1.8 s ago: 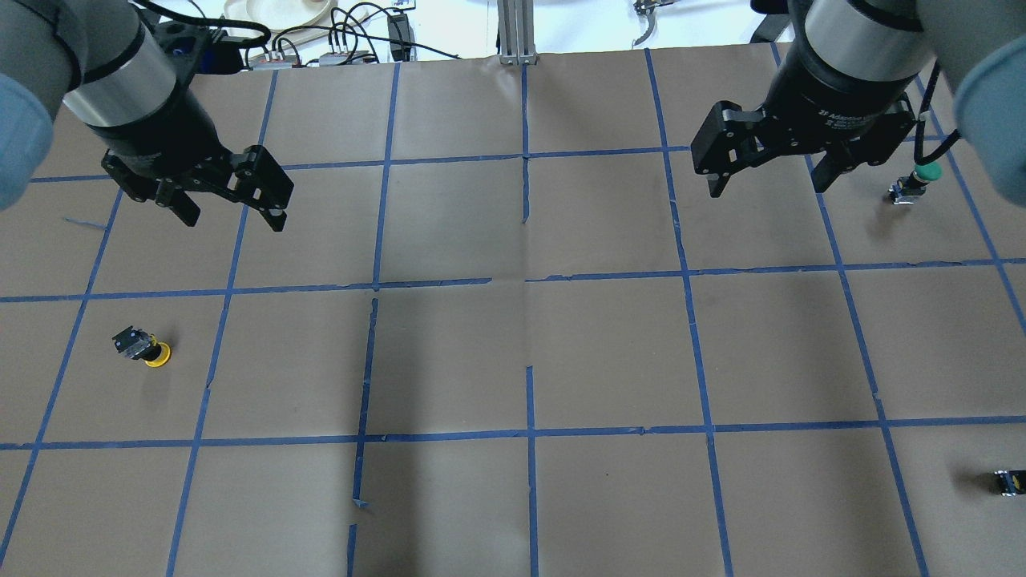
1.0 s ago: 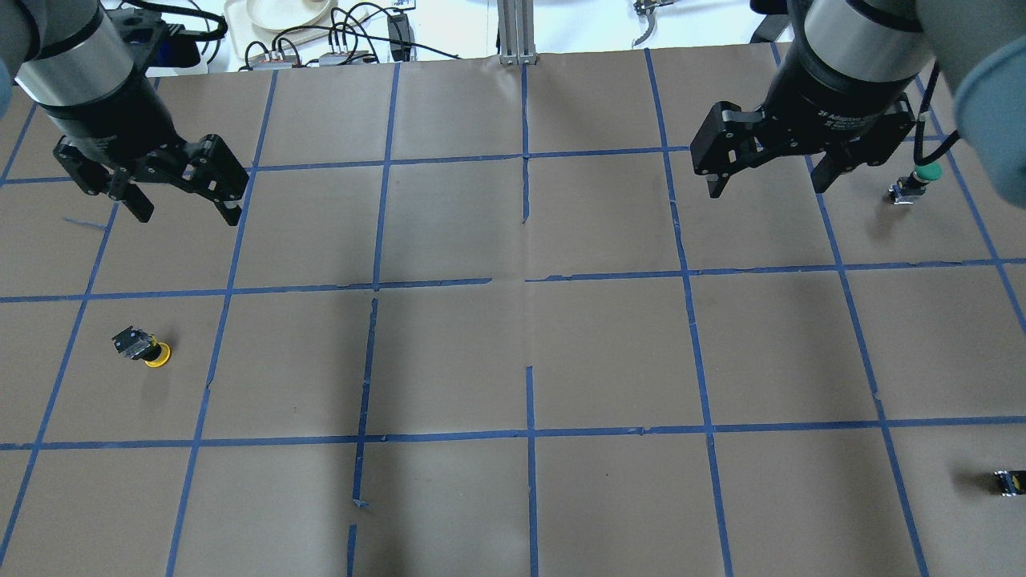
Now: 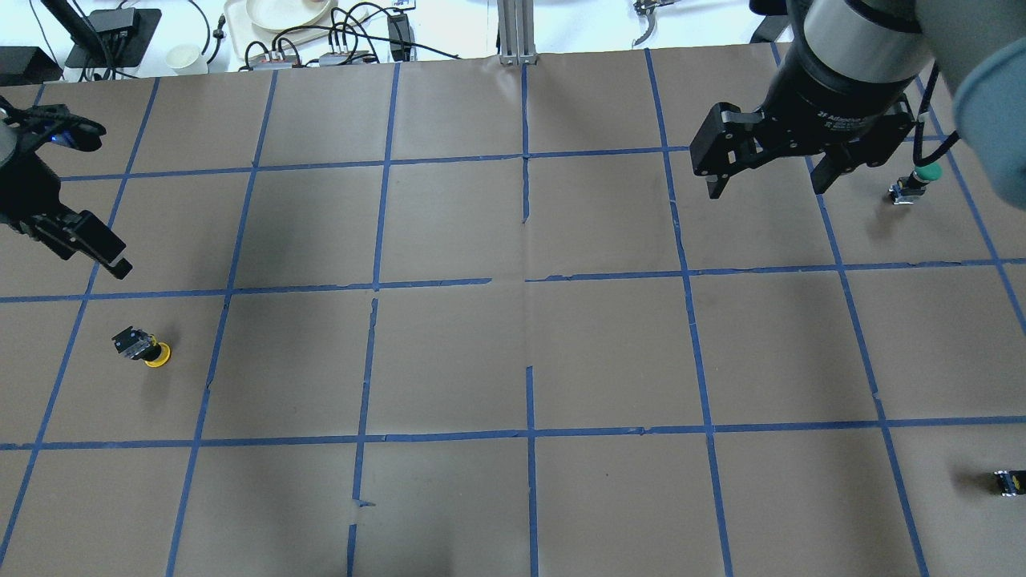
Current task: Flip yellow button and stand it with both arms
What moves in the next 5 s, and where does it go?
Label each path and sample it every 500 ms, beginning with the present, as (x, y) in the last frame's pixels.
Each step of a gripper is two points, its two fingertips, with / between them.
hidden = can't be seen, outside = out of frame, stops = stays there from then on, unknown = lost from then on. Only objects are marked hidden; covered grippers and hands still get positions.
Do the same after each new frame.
yellow push button: (141, 346) (141, 346) (141, 346) (141, 346) (141, 346) (153, 336) (166, 325) (209, 304) (268, 278) (346, 206) (436, 179)
robot's left gripper: (73, 253)/(125, 270) (92, 287)/(135, 313) (97, 299)/(129, 332) (100, 316)/(121, 355) (117, 329)/(135, 368) (126, 337)/(134, 363) (133, 324)/(138, 340) (184, 301)/(188, 315) (252, 278)/(252, 285) (333, 217)/(330, 215) (433, 188)/(430, 180)

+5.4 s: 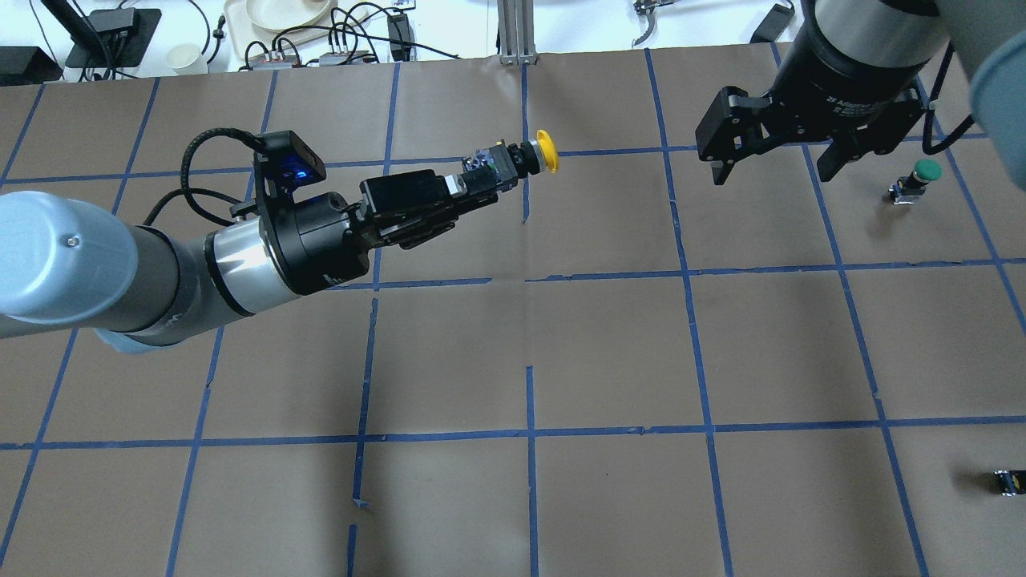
yellow push button: (510, 163) (531, 187) (564, 199) (580, 202) (576, 194) (575, 192) (575, 191) (577, 191) (579, 188) (589, 188) (643, 220)
robot's left gripper: (496, 189)/(495, 178) (519, 213)/(519, 202) (548, 225)/(549, 214) (565, 229)/(567, 218) (563, 221)/(564, 209) (563, 220)/(564, 207) (562, 218)/(564, 206) (562, 218)/(564, 206) (563, 218)/(564, 205) (550, 227)/(552, 194) (513, 208)/(510, 171)
robot's right gripper: (722, 176)/(818, 174) (727, 173)/(817, 188) (676, 148)/(736, 219) (626, 133)/(663, 227) (618, 157)/(650, 251) (605, 135)/(630, 229) (597, 132)/(621, 223) (592, 158)/(606, 210) (592, 162)/(604, 205) (594, 157)/(605, 200) (651, 189)/(670, 226)

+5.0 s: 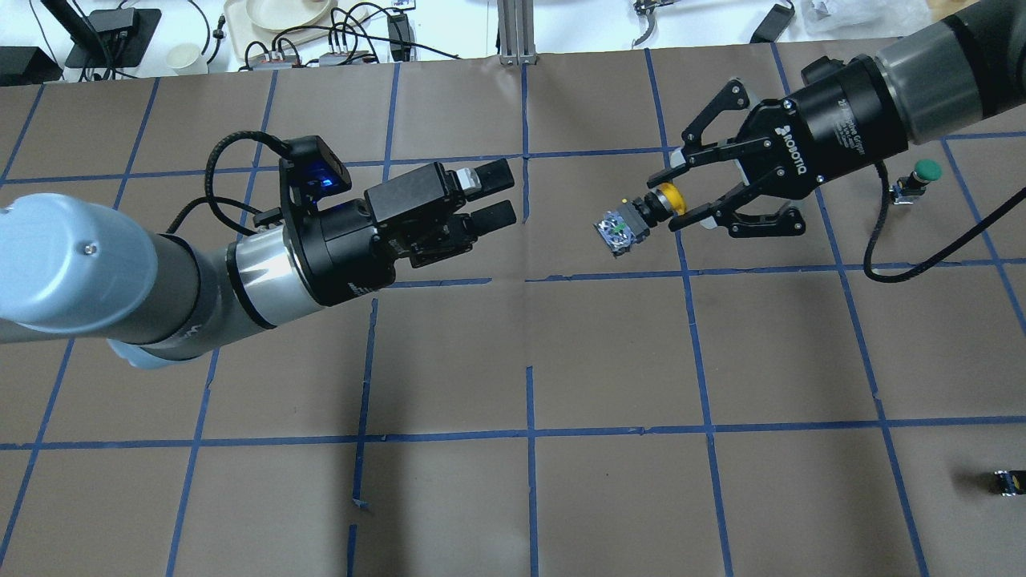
yellow push button: (640, 218) (765, 275) (866, 288) (930, 287) (959, 289) (965, 301) (966, 313) stops
robot's left gripper: (516, 208)/(513, 172) (440, 184)/(425, 138) (382, 130)/(365, 69) (342, 142)/(344, 82) (269, 207)/(309, 180) (198, 199)/(266, 203) (193, 188)/(274, 186) (202, 170)/(283, 168) (224, 161)/(307, 164) (183, 168)/(270, 169) (178, 170)/(265, 170)
robot's right gripper: (648, 187)/(666, 224) (761, 252)/(794, 270) (856, 270)/(888, 270) (939, 280)/(967, 269) (958, 289)/(978, 275) (968, 303)/(987, 289) (970, 315)/(989, 302) (978, 321)/(1010, 298) (982, 271)/(1024, 229) (990, 204)/outside (981, 150)/outside

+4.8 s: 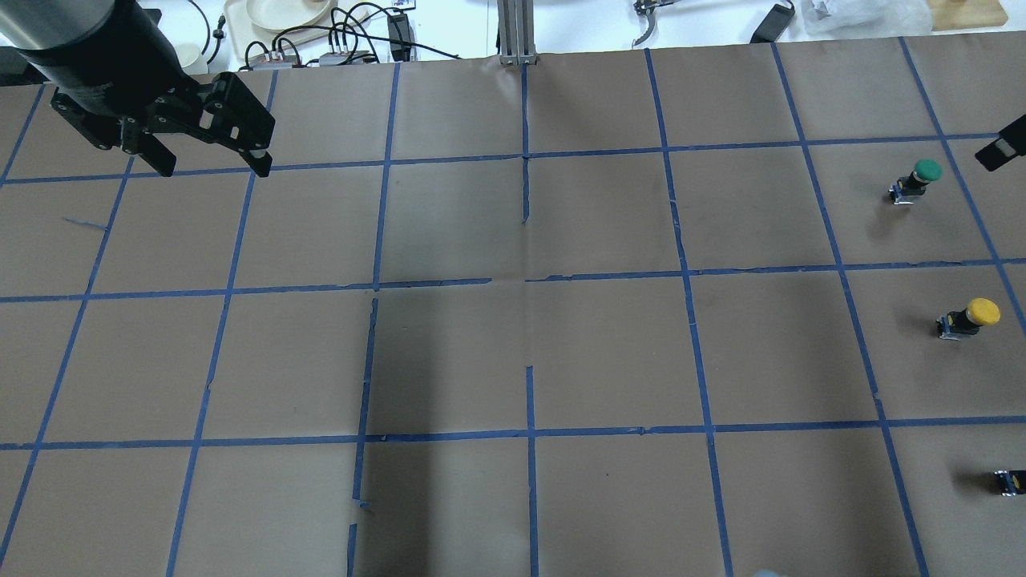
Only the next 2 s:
robot's left gripper: (177, 170)/(265, 170) (179, 169)/(266, 169) (180, 173)/(266, 171) (194, 208)/(277, 207) (197, 212)/(280, 211)
robot's right gripper: (985, 160)/outside (914, 137)/(994, 110) (730, 160)/(827, 149) (625, 201)/(722, 194) (679, 157)/(777, 158)

